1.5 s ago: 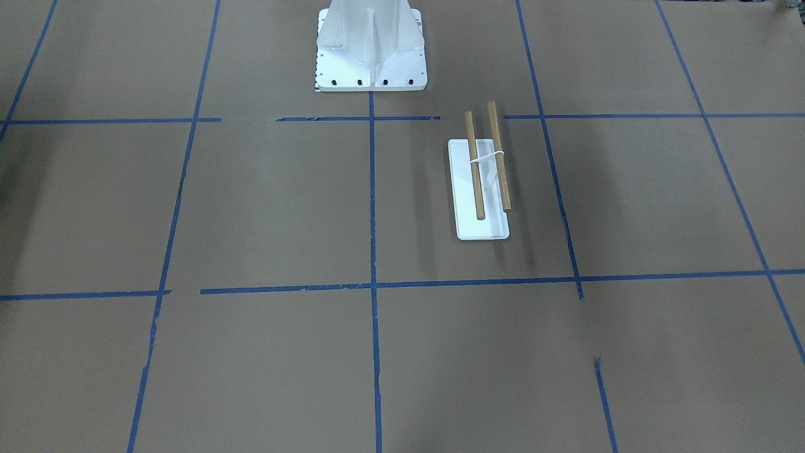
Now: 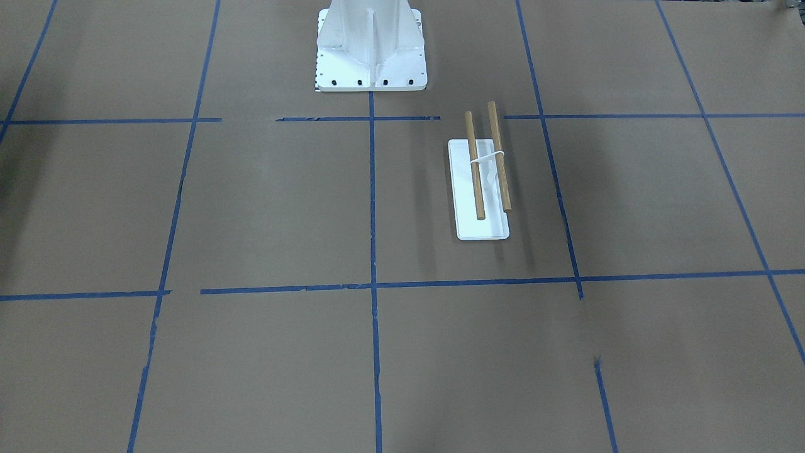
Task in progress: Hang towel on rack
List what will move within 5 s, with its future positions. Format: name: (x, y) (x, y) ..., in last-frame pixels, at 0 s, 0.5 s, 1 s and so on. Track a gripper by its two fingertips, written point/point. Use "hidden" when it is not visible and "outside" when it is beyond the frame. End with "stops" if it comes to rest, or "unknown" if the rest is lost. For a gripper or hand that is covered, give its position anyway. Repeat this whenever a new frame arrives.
robot's left gripper: outside outside outside outside outside outside outside outside outside outside/(804, 170) (765, 182)/(721, 175)
robot's right gripper: outside outside outside outside outside outside outside outside outside outside (101, 91)/(100, 91)

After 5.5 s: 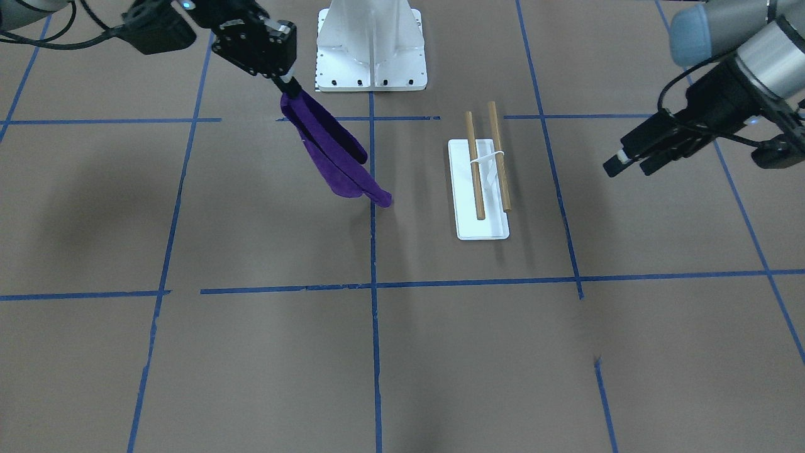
purple towel: (333, 148) (356, 161) (370, 165) (379, 164) (384, 162) (382, 162) (380, 161) (381, 161) (384, 159) (408, 160) (447, 164)
robot's left gripper: (637, 170)/(604, 171) (532, 136)/(509, 148) (478, 122)/(458, 144) (432, 118)/(410, 144) (414, 105)/(391, 132) (401, 98)/(378, 123) (387, 106)/(378, 116) (383, 110)/(382, 111) (384, 108)/(384, 108) (403, 103)/(402, 104) (466, 105)/(465, 105)
robot's right gripper: (298, 95)/(297, 95) (354, 99)/(353, 99) (377, 96)/(377, 96) (385, 92)/(384, 92) (385, 92)/(385, 92) (386, 91)/(385, 91) (385, 92)/(385, 92) (385, 91)/(385, 91) (394, 85)/(369, 89) (341, 81)/(295, 88) (295, 118)/(250, 120)

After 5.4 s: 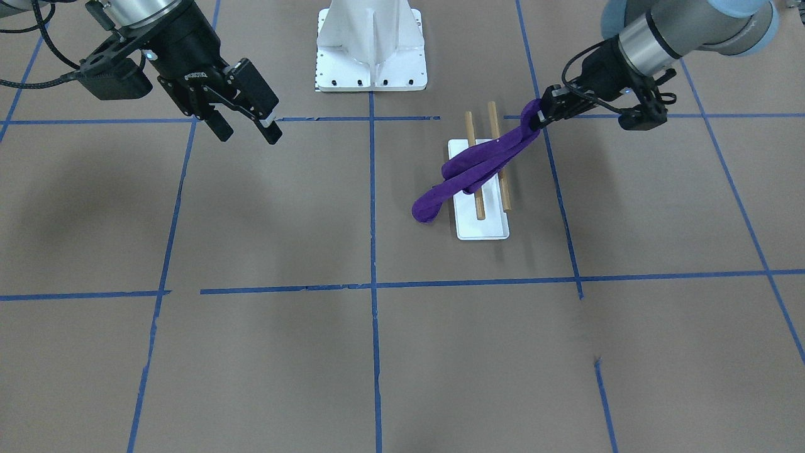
robot's left gripper: (528, 127)/(527, 127) (564, 151)/(563, 151) (576, 163)/(563, 165) (597, 166)/(568, 169) (666, 194)/(633, 192) (797, 213)/(752, 204) outside outside outside/(794, 162) outside/(792, 166) outside/(790, 170)
robot's right gripper: (277, 139)/(231, 138) (263, 170)/(216, 166) (256, 184)/(208, 178) (229, 196)/(180, 190) (121, 214)/(65, 211) outside outside outside outside outside outside

